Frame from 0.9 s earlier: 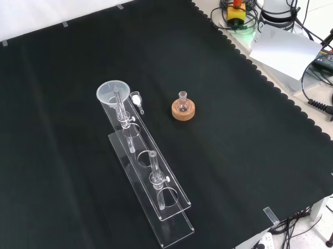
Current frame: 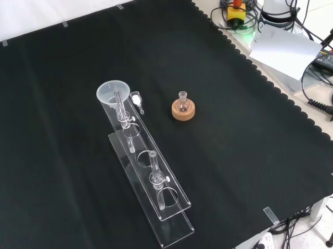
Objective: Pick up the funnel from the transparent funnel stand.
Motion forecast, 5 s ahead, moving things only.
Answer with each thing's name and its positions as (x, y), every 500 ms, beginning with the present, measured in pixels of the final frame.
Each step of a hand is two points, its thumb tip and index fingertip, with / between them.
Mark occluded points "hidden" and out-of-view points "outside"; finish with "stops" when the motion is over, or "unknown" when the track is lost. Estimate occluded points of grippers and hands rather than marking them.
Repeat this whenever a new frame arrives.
white five-fingered robot hand: outside outside (137, 9)/(103, 5) (126, 28)/(89, 25) (125, 56)/(83, 54) (132, 72)/(85, 70) (139, 81)/(85, 82) (143, 87)/(86, 90) (145, 91)/(88, 96) (142, 93)/(86, 99) (139, 97)/(86, 101)

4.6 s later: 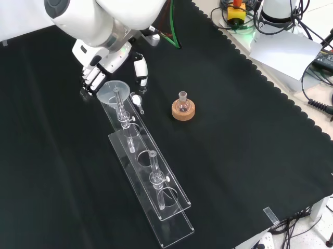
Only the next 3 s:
translucent plastic funnel: (114, 97) (114, 97) (114, 97) (114, 96) (116, 91) (115, 69) (111, 55)
white five-fingered robot hand: (141, 93)/(85, 100) (138, 98)/(86, 102) (136, 102)/(86, 104) (134, 99)/(89, 102) (135, 92)/(92, 95) (137, 71)/(89, 71) (133, 59)/(85, 56)

